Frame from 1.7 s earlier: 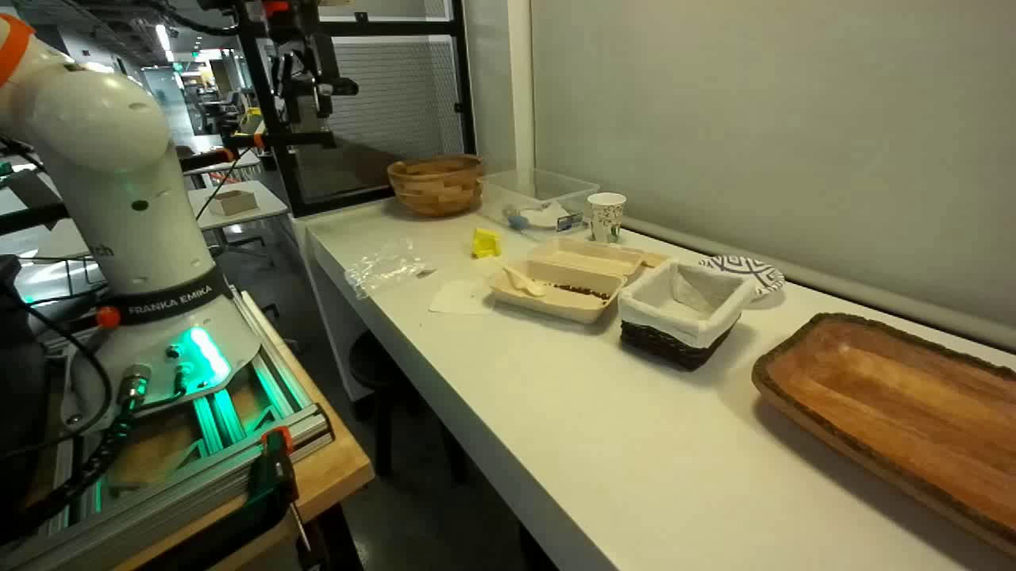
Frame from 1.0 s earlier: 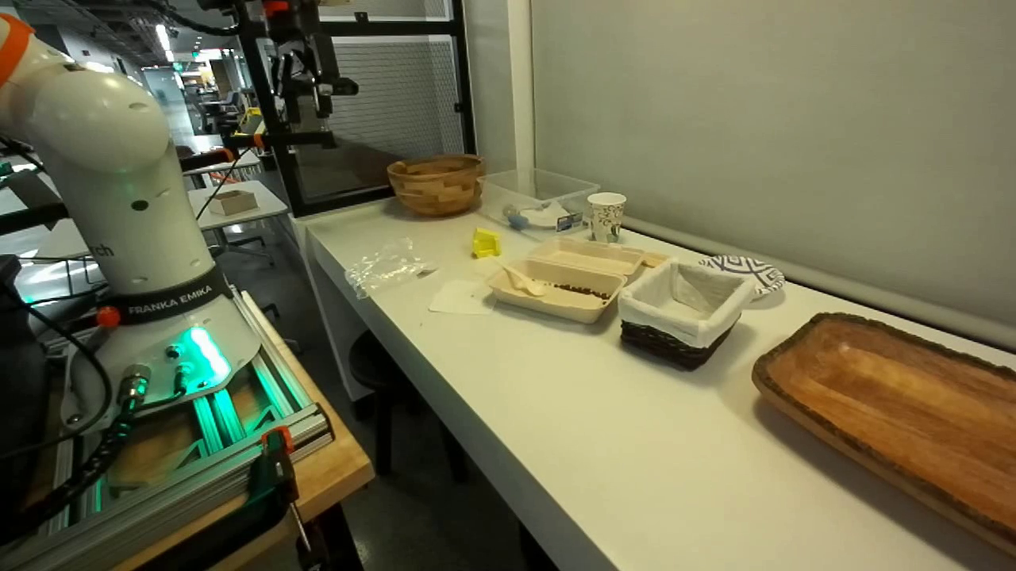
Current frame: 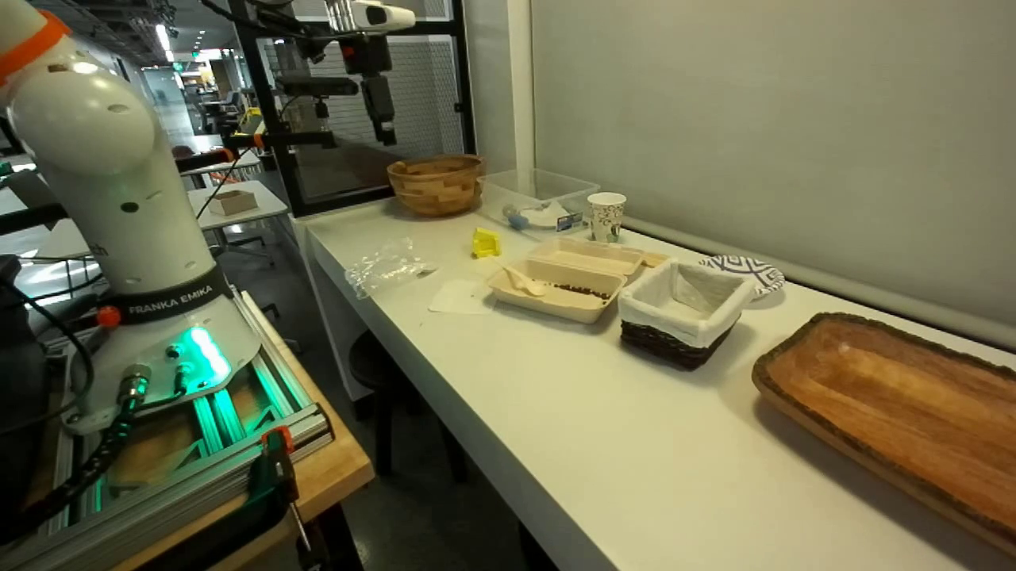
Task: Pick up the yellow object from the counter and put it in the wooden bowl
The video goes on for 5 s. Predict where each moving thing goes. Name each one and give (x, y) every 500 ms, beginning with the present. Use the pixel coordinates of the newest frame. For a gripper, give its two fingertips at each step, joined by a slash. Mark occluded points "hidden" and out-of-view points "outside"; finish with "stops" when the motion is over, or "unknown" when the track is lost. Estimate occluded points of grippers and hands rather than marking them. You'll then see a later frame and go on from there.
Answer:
gripper: (392, 145)/(384, 142) (420, 175)/(416, 163) (438, 207)/(434, 193) (464, 228)/(459, 214) (469, 233)/(465, 219) (467, 231)/(463, 216) (472, 233)/(467, 219) (475, 242)/(471, 226) (478, 249)/(474, 234) (478, 253)/(475, 241) (478, 254)/(475, 244)

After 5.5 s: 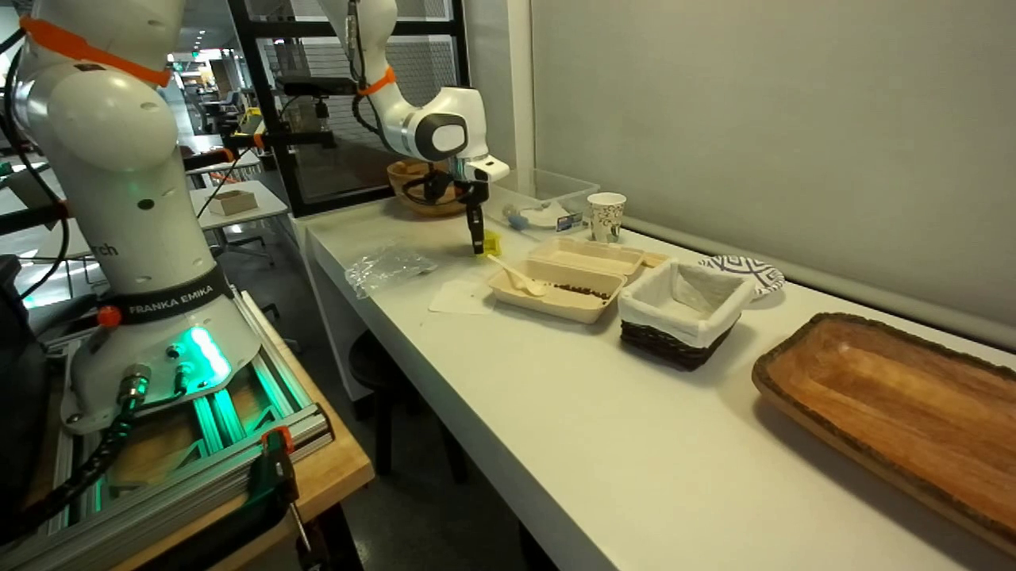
small yellow object: (486, 243) (486, 243) (486, 243) (486, 243) (487, 239) (490, 232) (493, 225) (498, 215) (496, 205) (489, 183) (485, 148)
gripper: (479, 252)/(477, 246) (479, 251)/(477, 245) (480, 252)/(477, 243) (480, 255)/(476, 245) (484, 257)/(481, 249) (484, 256)/(482, 250) (488, 241)/(486, 235) (497, 228)/(494, 223) (486, 214)/(482, 209) (487, 210)/(483, 204) (485, 167)/(478, 161)

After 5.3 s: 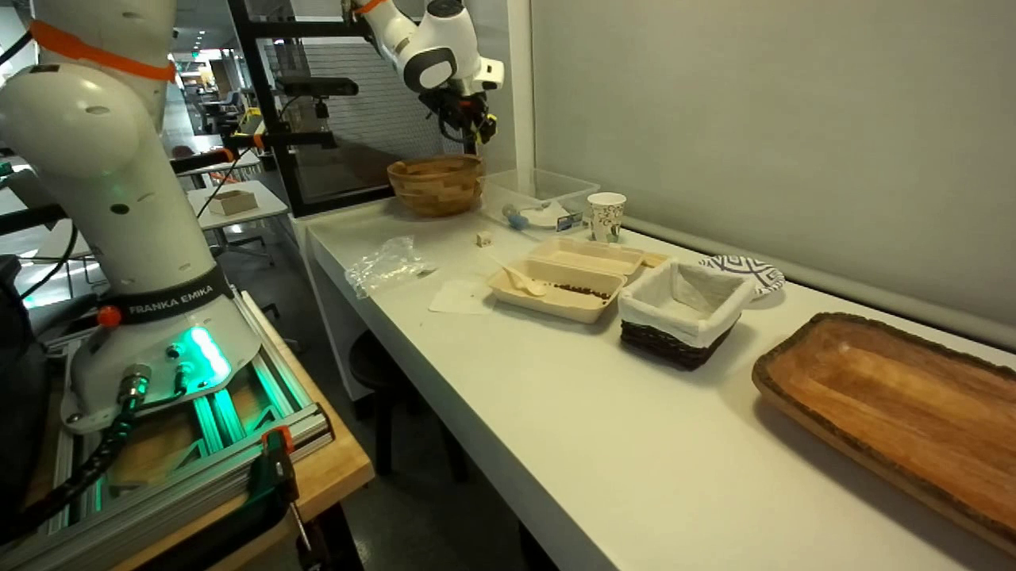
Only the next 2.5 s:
gripper: (486, 140)/(478, 134) (457, 136)/(447, 129) (438, 154)/(419, 140) (459, 142)/(435, 124) (483, 142)/(458, 127) (479, 164)/(457, 149)

